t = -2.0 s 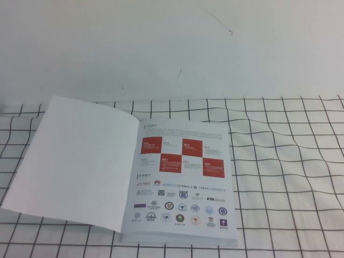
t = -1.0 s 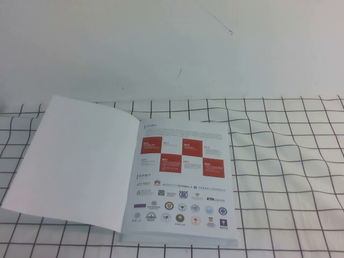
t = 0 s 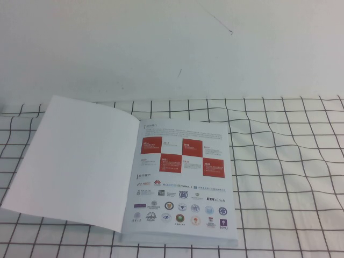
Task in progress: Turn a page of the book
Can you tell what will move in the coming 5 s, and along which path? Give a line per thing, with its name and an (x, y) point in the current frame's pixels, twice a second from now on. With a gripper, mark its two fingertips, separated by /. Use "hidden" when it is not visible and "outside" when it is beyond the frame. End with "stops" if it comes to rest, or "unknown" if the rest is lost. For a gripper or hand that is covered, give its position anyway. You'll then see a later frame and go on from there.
open book: (124, 173) (124, 173) (124, 173) (124, 173) (124, 173) (124, 173) (124, 173) (124, 174) (126, 178) stops
robot's left gripper: outside outside outside outside (33, 155)/(33, 155) (97, 139)/(97, 139) (121, 161)/(121, 161) (121, 184)/(121, 184) stops
robot's right gripper: outside outside outside outside outside outside (309, 190)/(309, 190) (242, 170)/(258, 167) (222, 174)/(236, 174) (219, 180)/(233, 182) (214, 180)/(229, 183)

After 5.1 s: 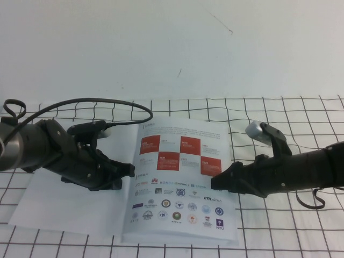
open book: (126, 180) (126, 180) (126, 180) (127, 180) (128, 179) (128, 179) (131, 179) (132, 179) (132, 176) (133, 172) (134, 170)
printed book page: (180, 176) (180, 177) (180, 176) (180, 175) (180, 175) (180, 174) (184, 175) (185, 175) (181, 168) (170, 153) (165, 148)
robot's left gripper: (120, 185)/(120, 185) (120, 186)/(120, 186) (120, 186)/(120, 186) (120, 186)/(120, 186) (121, 185)/(121, 185) (123, 184)/(124, 184) (125, 183)/(125, 183) stops
robot's right gripper: (213, 184)/(227, 187) (201, 182)/(213, 184) (208, 178)/(221, 181) (214, 189)/(229, 190) (216, 191)/(231, 190) (204, 182)/(216, 184) (203, 173)/(214, 176) (228, 195)/(242, 193) (212, 191)/(226, 190) (189, 164)/(201, 167) (176, 141)/(183, 148)

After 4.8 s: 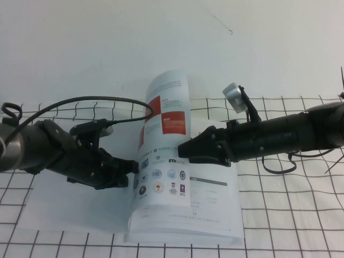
open book: (133, 170) (135, 169) (136, 169) (136, 170) (137, 171) (137, 170) (136, 168) (137, 168) (138, 168) (148, 173) (152, 177)
printed book page: (163, 146) (168, 150) (160, 150) (153, 146) (150, 141) (140, 145) (124, 140) (108, 145) (94, 154) (101, 161) (103, 173)
robot's left gripper: (126, 183)/(126, 183) (128, 181)/(128, 181) (111, 139)/(111, 139) (123, 207)/(123, 207) (161, 191)/(161, 191) (137, 189)/(137, 189) (117, 195)/(117, 195) (102, 201)/(102, 201) (91, 199)/(91, 199) (88, 209)/(88, 209) (100, 211)/(100, 211)
robot's right gripper: (180, 151)/(189, 156) (175, 137)/(180, 144) (168, 110)/(173, 117) (156, 117)/(162, 123) (143, 126)/(150, 130) (142, 126)/(146, 129) (164, 120)/(168, 118) (186, 160)/(186, 160) (185, 180)/(185, 180) (204, 191)/(204, 191) (210, 187)/(210, 187)

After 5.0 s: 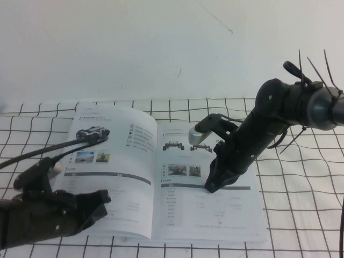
robot's left gripper: (100, 211)/(100, 211) (118, 114)/(118, 114) (124, 158)/(124, 158) (124, 185)/(124, 185) (117, 131)/(117, 131) (62, 119)/(62, 119) (36, 188)/(36, 188) (46, 202)/(46, 202) (19, 206)/(19, 206) outside outside
robot's right gripper: (210, 187)/(210, 187) (206, 175)/(206, 175) (211, 183)/(211, 183) (212, 185)/(212, 185) (276, 99)/(276, 99) outside outside outside stops

